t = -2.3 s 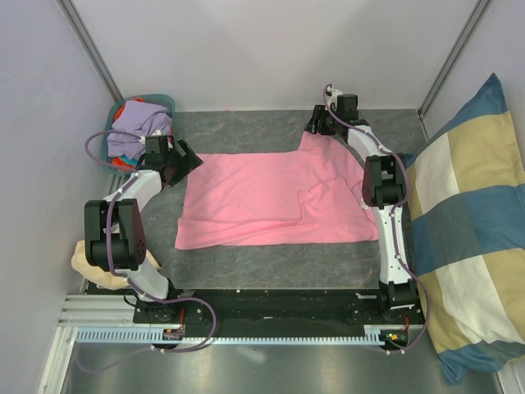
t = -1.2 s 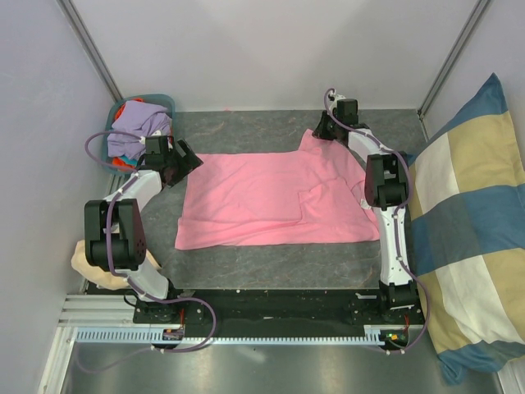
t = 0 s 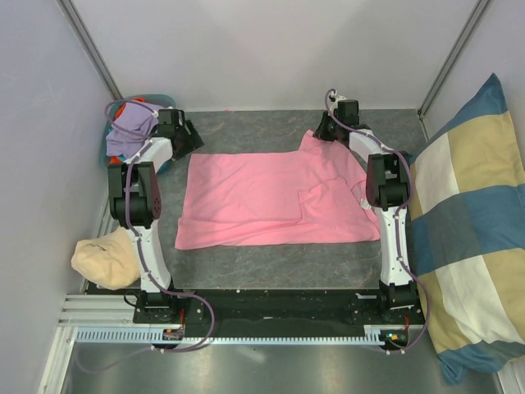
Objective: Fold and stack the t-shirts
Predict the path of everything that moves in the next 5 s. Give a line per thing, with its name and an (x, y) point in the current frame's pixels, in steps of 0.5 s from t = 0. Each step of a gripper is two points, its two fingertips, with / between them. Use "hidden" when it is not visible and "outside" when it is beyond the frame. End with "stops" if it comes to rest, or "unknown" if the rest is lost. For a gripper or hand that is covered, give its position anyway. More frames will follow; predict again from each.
robot's left gripper: (184, 155)/(202, 145) (180, 157)/(198, 149) (182, 157)/(192, 154) (182, 157)/(195, 154) (184, 156)/(198, 153) (185, 155)/(199, 153) (194, 154)/(208, 152) (190, 154)/(204, 152) (188, 155)/(201, 153) (194, 156)/(195, 155) (194, 156)/(194, 156)

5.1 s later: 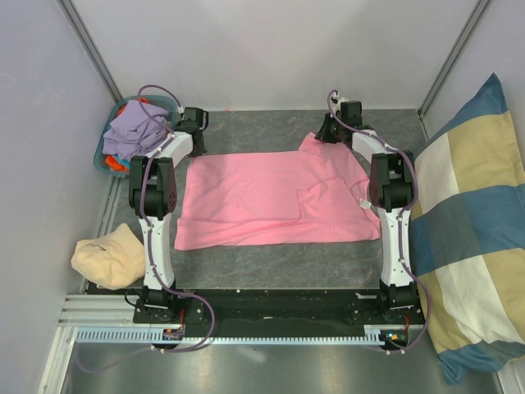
pink t-shirt: (279, 197) (280, 196) (279, 199) (278, 203) (278, 205) (277, 208) (278, 209) stops
robot's left gripper: (194, 156)/(194, 156) (193, 160)/(193, 160) (191, 166)/(191, 166) (189, 172)/(189, 172) (188, 176)/(188, 176) (187, 178)/(187, 178) (184, 183)/(184, 183) (183, 191)/(183, 191) (184, 199)/(184, 198) (177, 206)/(182, 203) (166, 203)/(187, 190)
robot's right gripper: (317, 138)/(317, 138) (323, 124)/(323, 124) (334, 141)/(334, 141) (346, 155)/(346, 155) (353, 163)/(353, 163) (365, 168)/(365, 168) (371, 175)/(371, 175) (374, 179)/(374, 179) (375, 187)/(375, 187) (375, 188)/(384, 192) (360, 187)/(372, 192)

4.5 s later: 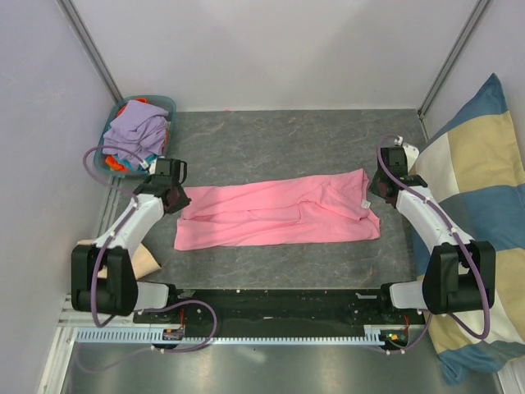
robot's left gripper: (178, 207)/(183, 204) (166, 203)/(186, 190) (173, 207)/(195, 194) (173, 209)/(196, 197) stops
robot's right gripper: (376, 188)/(384, 192) (361, 188)/(373, 193) (336, 183)/(347, 187) (319, 178)/(329, 180) (324, 178)/(333, 181) (325, 180)/(330, 182) (327, 182)/(327, 182) (327, 180)/(327, 180) (321, 196)/(321, 196) (314, 206)/(314, 206) (308, 217)/(309, 217)

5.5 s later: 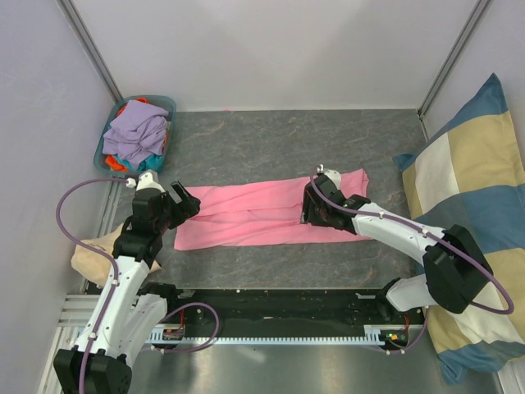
robot's right gripper: (302, 218)/(319, 219) (321, 197)/(339, 200) (328, 198)/(352, 202) (332, 209)/(358, 213) (339, 216)/(365, 222) (340, 216)/(367, 223) (330, 201)/(356, 206) (334, 212)/(361, 218) (341, 221)/(368, 228) (341, 225)/(369, 233) (340, 213)/(367, 221)

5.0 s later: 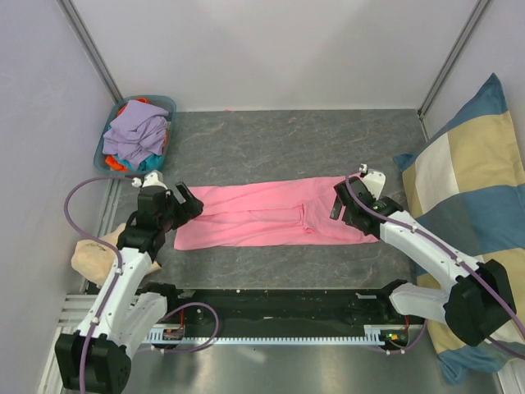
pink t-shirt: (279, 213) (279, 213) (279, 213) (279, 213) (279, 213) (279, 211) (278, 204) (254, 183) (239, 180) stops
robot's left gripper: (179, 216)/(201, 203) (202, 191)/(224, 182) (240, 180)/(261, 178) (300, 158)/(314, 170) (306, 174)/(319, 188) (318, 182)/(320, 185) (320, 172)/(320, 172) (266, 137)/(266, 137) (241, 136)/(255, 125) (223, 133)/(244, 123) (195, 150)/(220, 143)
robot's right gripper: (340, 214)/(368, 222) (338, 202)/(365, 209) (338, 187)/(365, 196) (351, 185)/(378, 198) (350, 192)/(377, 204) (351, 195)/(379, 206) (352, 199)/(380, 210) (351, 202)/(379, 214) (345, 207)/(372, 218) (311, 219)/(334, 228) (251, 222)/(272, 228)

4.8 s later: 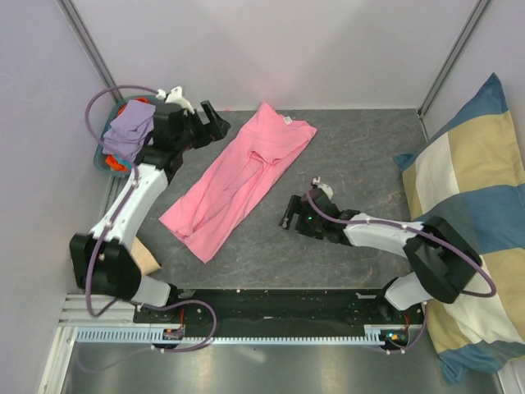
pink t-shirt: (239, 180) (239, 180) (239, 180) (256, 194) (287, 206) (293, 209) (293, 209) (293, 209) (292, 209) (289, 212) (287, 215)
robot's left gripper: (206, 133)/(229, 125) (188, 157)/(213, 151) (187, 168)/(213, 163) (186, 172)/(212, 168) (187, 184)/(213, 179) (209, 228)/(231, 228) (234, 262)/(257, 265) (247, 268)/(266, 270) (263, 269)/(271, 270) (266, 272)/(266, 272) (254, 278)/(254, 278)
robot's right gripper: (280, 224)/(303, 231) (238, 216)/(255, 222) (235, 209)/(243, 212) (264, 221)/(264, 221) (320, 229)/(321, 229) (317, 215)/(337, 221) (318, 222)/(338, 227) (320, 224)/(340, 230) (321, 225)/(341, 231) (322, 227)/(342, 233) (312, 215)/(333, 219)

